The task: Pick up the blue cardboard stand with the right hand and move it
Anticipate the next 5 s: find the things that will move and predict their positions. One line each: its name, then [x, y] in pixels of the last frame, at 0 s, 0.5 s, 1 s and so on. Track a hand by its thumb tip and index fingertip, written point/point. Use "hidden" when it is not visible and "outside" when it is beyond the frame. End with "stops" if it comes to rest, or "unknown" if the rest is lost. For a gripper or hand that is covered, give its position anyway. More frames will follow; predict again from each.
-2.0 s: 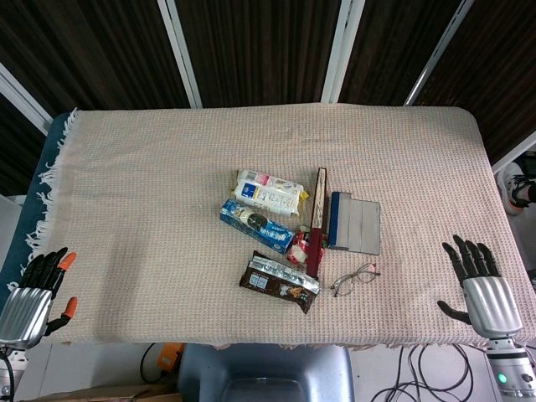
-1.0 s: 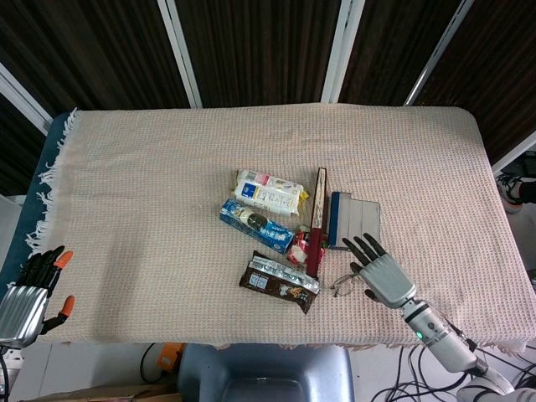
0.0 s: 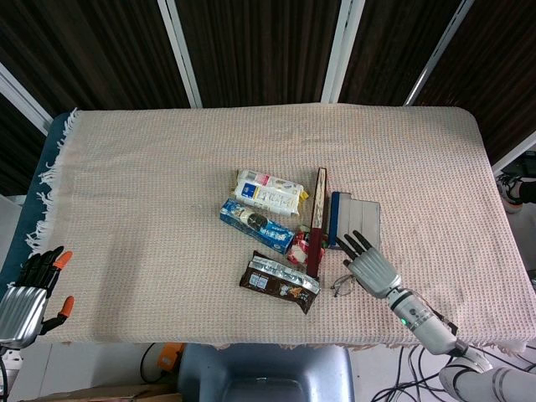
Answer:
thin-framed eyeglasses: [355, 280] [355, 280] [355, 277] [372, 254] [383, 225] [359, 226] [350, 224] [343, 224] stops
left robot hand: [70, 297]/[70, 252] [70, 298]/[69, 253] [69, 298]/[68, 253] [70, 297]/[70, 252] [80, 296]/[80, 251] [80, 294]/[80, 250] [80, 295]/[81, 250] [79, 295]/[79, 250] [79, 296]/[79, 251] [82, 296]/[83, 252] [83, 296]/[85, 251]
right robot hand: [355, 280]/[345, 265] [353, 279]/[345, 269] [352, 276]/[345, 267] [370, 255]/[364, 245] [380, 228]/[374, 219] [352, 232]/[345, 224] [343, 234]/[337, 226] [340, 233]/[332, 223] [358, 233]/[347, 218] [386, 241]/[374, 228] [376, 247]/[364, 234]

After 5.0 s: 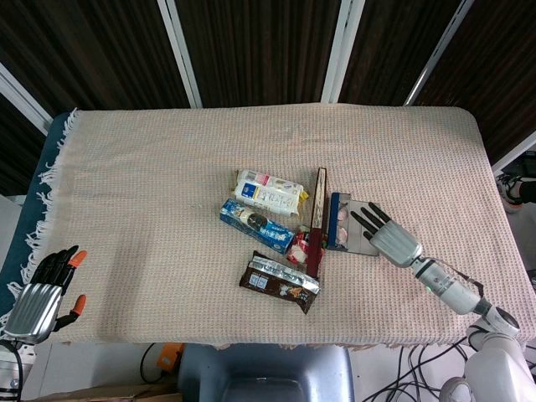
thin-framed eyeglasses: [343, 224] [343, 224] [343, 224] [343, 224] [339, 223] [328, 213] [328, 213] [329, 213] [331, 213] [340, 224] [359, 254]
blue folding glasses case: [354, 224] [354, 224] [354, 224] [353, 224] [350, 223] [339, 213] [334, 212] [333, 211] [335, 212] [347, 222] [368, 255]
dark red folded fan: [317, 223] [317, 223] [317, 223] [317, 223] [316, 222] [307, 219] stops
left robot hand: [83, 296]/[85, 251] [82, 296]/[84, 252] [82, 296]/[84, 252] [80, 296]/[82, 252] [78, 296]/[78, 251] [75, 296]/[75, 251] [70, 294]/[67, 249] stops
right robot hand: [376, 247]/[364, 234] [374, 248]/[362, 236] [373, 248]/[361, 237] [372, 247]/[361, 238] [368, 246]/[358, 238] [354, 232]/[345, 223] [342, 228]/[332, 219] [340, 225]/[330, 216] [344, 225]/[335, 218] [357, 239]/[348, 232] [375, 272]/[366, 268]

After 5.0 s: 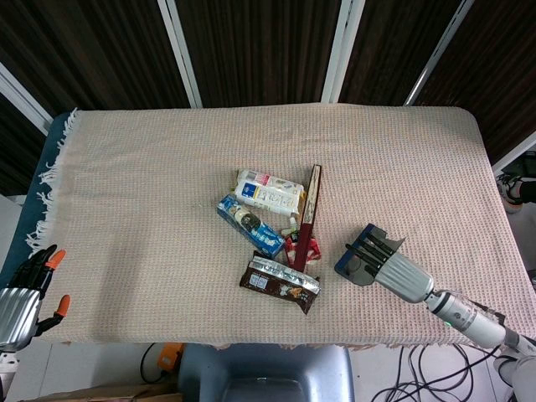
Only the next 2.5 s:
blue folding glasses case: [368, 255] [360, 254] [353, 248] [348, 240] stops
right robot hand: [375, 272]/[366, 268] [362, 267]/[349, 258] [352, 260]/[336, 246] [341, 251]/[324, 233] [347, 240]/[321, 209] [423, 285]/[424, 234]

